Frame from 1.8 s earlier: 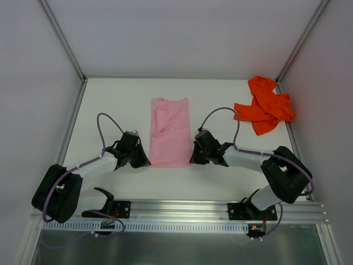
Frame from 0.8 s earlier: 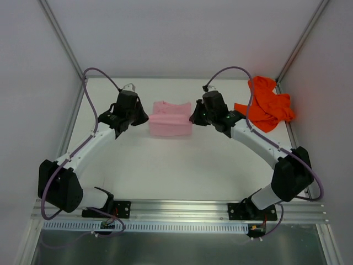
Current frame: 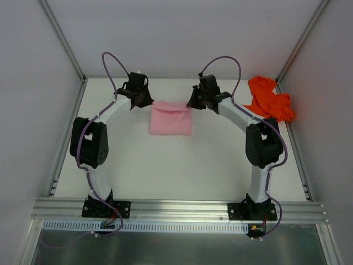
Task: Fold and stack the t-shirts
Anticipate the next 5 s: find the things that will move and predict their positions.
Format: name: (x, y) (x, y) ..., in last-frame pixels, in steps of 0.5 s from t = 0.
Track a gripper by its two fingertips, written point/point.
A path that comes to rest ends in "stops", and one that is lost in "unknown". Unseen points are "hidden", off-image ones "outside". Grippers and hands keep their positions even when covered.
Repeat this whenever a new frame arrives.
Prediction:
robot's left gripper: (151, 103)/(152, 103) (150, 99)/(156, 96) (145, 89)/(153, 86) (156, 104)/(156, 104) (158, 95)/(159, 94) (151, 89)/(165, 83) (141, 85)/(154, 81) (148, 103)/(159, 98) (152, 100)/(160, 97) (156, 100)/(159, 98) (151, 95)/(162, 90)
robot's right gripper: (188, 105)/(188, 105) (184, 101)/(192, 103) (186, 91)/(189, 92) (185, 109)/(186, 109) (185, 100)/(187, 100) (179, 93)/(193, 94) (187, 87)/(203, 87) (187, 113)/(199, 114) (187, 118)/(191, 119) (190, 122)/(191, 123) (188, 114)/(195, 115)

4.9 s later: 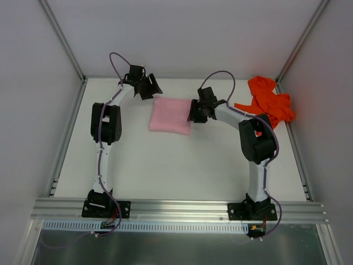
pink t-shirt: (171, 116) (171, 116) (171, 116) (164, 113) (143, 105) (125, 101) (108, 98) stops
robot's left gripper: (154, 97)/(162, 92) (144, 96)/(157, 91) (148, 120)/(160, 115) (156, 115)/(158, 114) (136, 103)/(137, 103) (102, 98)/(104, 97) (85, 95)/(89, 93) (83, 102)/(96, 96) (103, 84)/(110, 81) (97, 98)/(98, 98) (89, 103)/(90, 102)
robot's right gripper: (188, 120)/(194, 121) (185, 111)/(192, 112) (192, 115)/(202, 116) (213, 112)/(226, 114) (222, 114)/(238, 116) (220, 112)/(237, 115) (218, 112)/(234, 115) (214, 112)/(231, 115) (210, 112)/(226, 114) stops

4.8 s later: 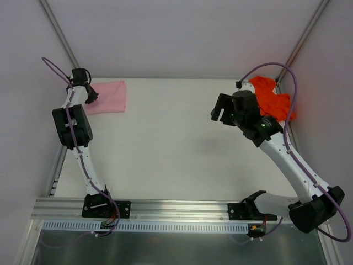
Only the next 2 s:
robot's left gripper: (93, 101)/(94, 100) (88, 104)/(90, 102) (84, 110)/(98, 99) (113, 109)/(131, 105) (112, 135)/(131, 134)
robot's right gripper: (212, 112)/(228, 116) (209, 113)/(228, 117) (207, 110)/(227, 113) (222, 124)/(243, 124) (223, 139)/(242, 139)

